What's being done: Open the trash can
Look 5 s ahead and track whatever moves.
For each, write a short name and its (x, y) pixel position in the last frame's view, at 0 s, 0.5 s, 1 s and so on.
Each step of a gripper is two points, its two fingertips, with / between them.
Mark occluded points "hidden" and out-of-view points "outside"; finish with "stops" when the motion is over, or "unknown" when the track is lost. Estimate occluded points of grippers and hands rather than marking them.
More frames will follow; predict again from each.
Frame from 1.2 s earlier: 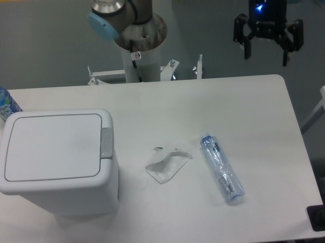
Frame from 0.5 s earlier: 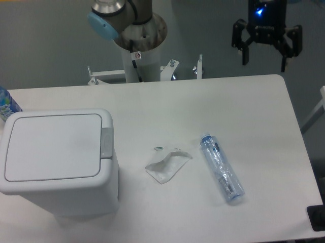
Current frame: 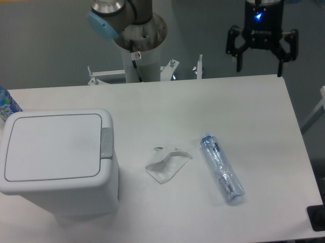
gripper: (279, 75)/(241, 70) (254, 94)/(216, 90) (207, 117)/(168, 113) (168, 140)/(128, 134) (153, 149)/(114, 140) (151, 151)/(113, 142) (149, 151)/(110, 143) (147, 153)/(109, 144) stops

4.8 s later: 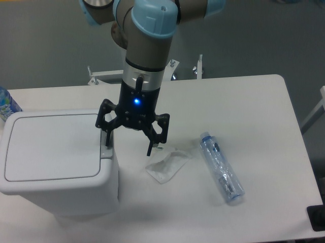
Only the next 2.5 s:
white trash can lid: (53, 147) (53, 147) (21, 133) (6, 133) stops
gripper: (147, 155)/(109, 146) (148, 156)/(110, 147) (149, 157)/(111, 148) (151, 156)/(112, 147) (224, 132)/(181, 134) (282, 108)/(243, 102)

